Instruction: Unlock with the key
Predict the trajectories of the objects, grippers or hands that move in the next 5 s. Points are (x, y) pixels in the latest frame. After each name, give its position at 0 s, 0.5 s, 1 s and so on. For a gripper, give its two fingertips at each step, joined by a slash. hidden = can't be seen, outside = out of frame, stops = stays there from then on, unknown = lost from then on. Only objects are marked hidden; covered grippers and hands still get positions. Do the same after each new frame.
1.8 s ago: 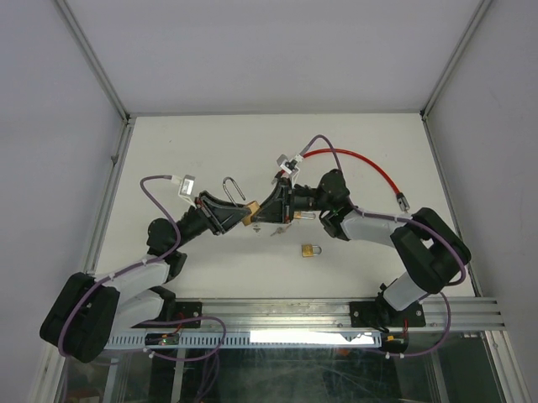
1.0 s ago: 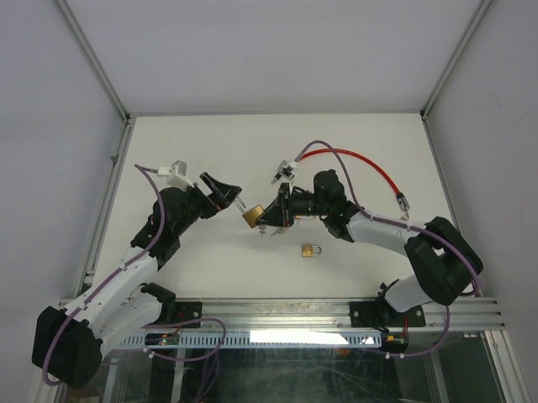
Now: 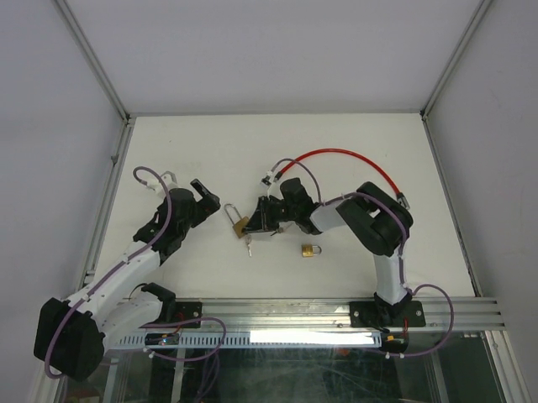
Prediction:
large brass padlock: (237, 222) (236, 223) (236, 225) (236, 226) (237, 222) (238, 218) (237, 213) (234, 207) (234, 205) stops
large padlock's silver keys: (249, 244) (250, 244) (251, 244) (251, 243) (252, 239) (252, 235) (249, 231) (244, 226) stops
robot's left gripper: (194, 214)/(216, 198) (203, 210)/(226, 196) (209, 201)/(234, 191) (207, 204)/(225, 192) (224, 203)/(236, 195) (222, 205)/(230, 198) (218, 221)/(229, 210) (199, 219)/(218, 204) (210, 216)/(231, 207) stops
robot's right gripper: (243, 230)/(245, 230) (250, 230)/(251, 230) (245, 234)/(246, 233) (245, 235)/(246, 234) (240, 224)/(241, 223) (246, 221)/(247, 220) (247, 225)/(248, 225) (239, 210)/(245, 212) (255, 203)/(275, 202) (284, 214)/(302, 213) (291, 214)/(298, 213)

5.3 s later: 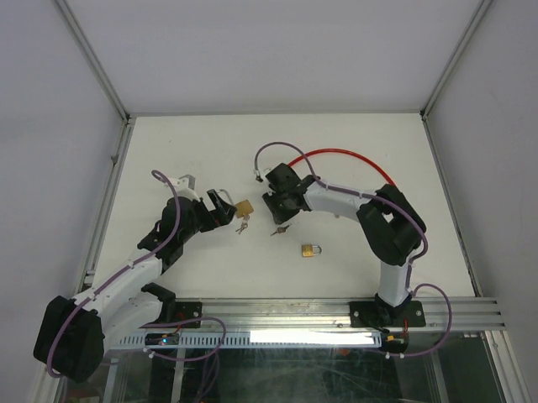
small silver keys on ring: (281, 230) (281, 230) (281, 230) (281, 230) (281, 230) (281, 230) (281, 230) (281, 230) (281, 230) hidden (286, 241)
robot's left gripper: (212, 214)/(235, 208) (213, 212)/(236, 206) (234, 211)/(258, 208) (259, 220)/(278, 226) (262, 226)/(273, 230) (261, 234)/(268, 234) (249, 242)/(272, 236) (223, 240)/(247, 226) (220, 235)/(242, 222) (215, 237)/(237, 223) (220, 235)/(240, 222)
robot's right gripper: (277, 222)/(282, 218) (263, 236)/(272, 222) (287, 224)/(310, 214) (305, 220)/(332, 216) (310, 217)/(338, 213) (308, 216)/(335, 213) (287, 226)/(306, 220) (275, 227)/(288, 218) (275, 226)/(287, 217) (273, 237)/(282, 227) (279, 237)/(279, 236)

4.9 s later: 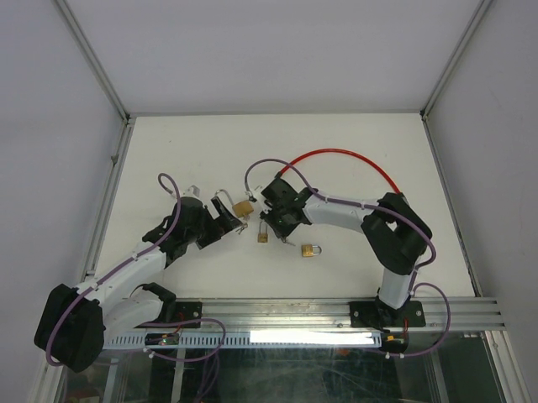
small silver keys on ring: (286, 241) (285, 243) (284, 245) (283, 245) (284, 246) (282, 247) (277, 243) (280, 248) (285, 255) hidden hidden
robot's left gripper: (219, 236)/(240, 222) (226, 232)/(245, 219) (228, 232)/(246, 219) (227, 233)/(246, 220) (226, 233)/(245, 221) (228, 233)/(246, 221) (234, 232)/(249, 220) (233, 231)/(248, 220) (228, 235)/(245, 223) stops
robot's right gripper: (278, 236)/(280, 235) (281, 239)/(281, 239) (281, 244)/(290, 238) (279, 242)/(286, 232) (280, 243)/(282, 240) (282, 246)/(282, 246) (268, 232)/(268, 232) (283, 247)/(285, 246) (278, 251)/(288, 244) (281, 258)/(287, 251) (282, 254)/(282, 254)

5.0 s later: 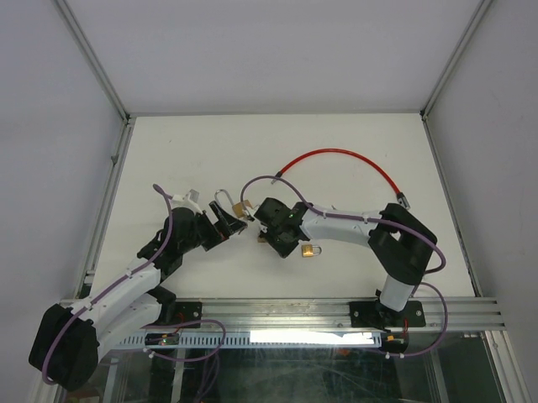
small silver keys on ring: hidden (283, 254) (271, 244) (274, 247) (283, 260) (283, 261) (283, 261) (275, 257) (265, 246) (261, 236) (261, 231)
robot's left gripper: (227, 235)/(244, 223) (233, 228)/(248, 222) (241, 223)/(253, 222) (241, 224)/(253, 222) (237, 226)/(250, 222) (228, 230)/(244, 223) (227, 229)/(243, 222) (233, 227)/(248, 221) (241, 231)/(252, 223) (245, 228)/(251, 223) (250, 229)/(253, 225)
robot's right gripper: (282, 254)/(283, 254) (279, 252)/(279, 252) (271, 240)/(271, 240) (274, 245)/(274, 245) (277, 252)/(285, 246) (278, 261)/(288, 254) (282, 261)/(287, 258) (278, 255)/(278, 255) (269, 246)/(269, 246) (265, 235)/(265, 235) (263, 230)/(263, 230)

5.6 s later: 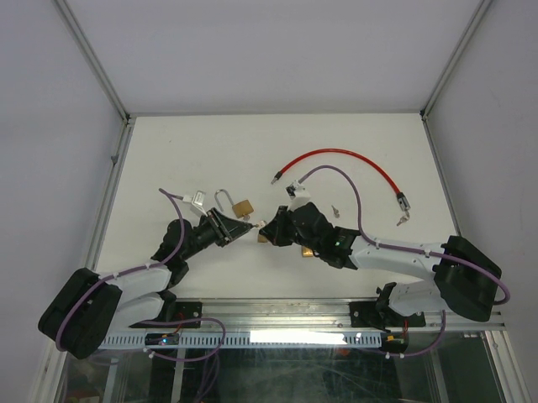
small silver keys on ring: (260, 225) (259, 226) (256, 227) (254, 216) (257, 213) (263, 218) (265, 220) (269, 221) (282, 216) (295, 212) (304, 211)
robot's left gripper: (250, 226)/(252, 224) (250, 223)/(251, 223) (249, 220)/(249, 220) (247, 206)/(247, 206) (249, 204)/(250, 204) (259, 210)/(260, 210) (262, 210)/(262, 210) (263, 209)/(263, 210) (251, 206)/(266, 207) (254, 224)/(276, 222) (256, 235)/(272, 234)
robot's right gripper: (261, 231)/(261, 231) (259, 233)/(259, 233) (258, 235)/(258, 235) (258, 231)/(267, 223) (268, 217)/(277, 205) (267, 219)/(270, 207) (265, 222)/(265, 215) (265, 217)/(265, 217) (278, 223)/(278, 223) (305, 205)/(305, 205) (312, 205)/(312, 205)

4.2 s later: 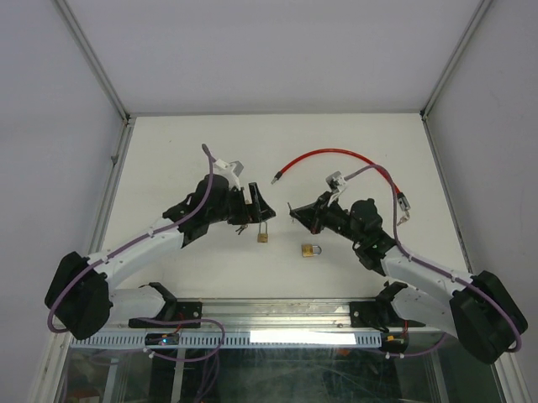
small long-shackle brass padlock: (263, 233) (263, 233) (263, 233) (261, 228) (257, 215) (255, 208) (258, 208) (261, 209) (264, 210) (268, 212) (272, 216)
small silver keys on ring: (291, 212) (299, 211) (308, 210) (309, 212) (301, 217) (292, 221) (285, 223) (277, 224) (273, 225) (275, 227) (279, 229)
robot's left gripper: (254, 215)/(274, 213) (255, 231)/(277, 229) (256, 236)/(270, 236) (259, 237)/(267, 237) (257, 230)/(265, 228) (253, 206)/(260, 202) (261, 208)/(267, 204) (262, 210)/(269, 206) (264, 210)/(270, 206) (267, 213)/(273, 210) (272, 220)/(279, 216)
robot's right gripper: (290, 212)/(290, 212) (310, 204)/(310, 204) (312, 205)/(312, 205) (313, 209)/(313, 209) (305, 211)/(305, 211) (283, 222)/(283, 222) (271, 227)/(271, 227) (271, 223)/(271, 223) (271, 222)/(271, 222) (273, 224)/(273, 224) (278, 226)/(278, 226)

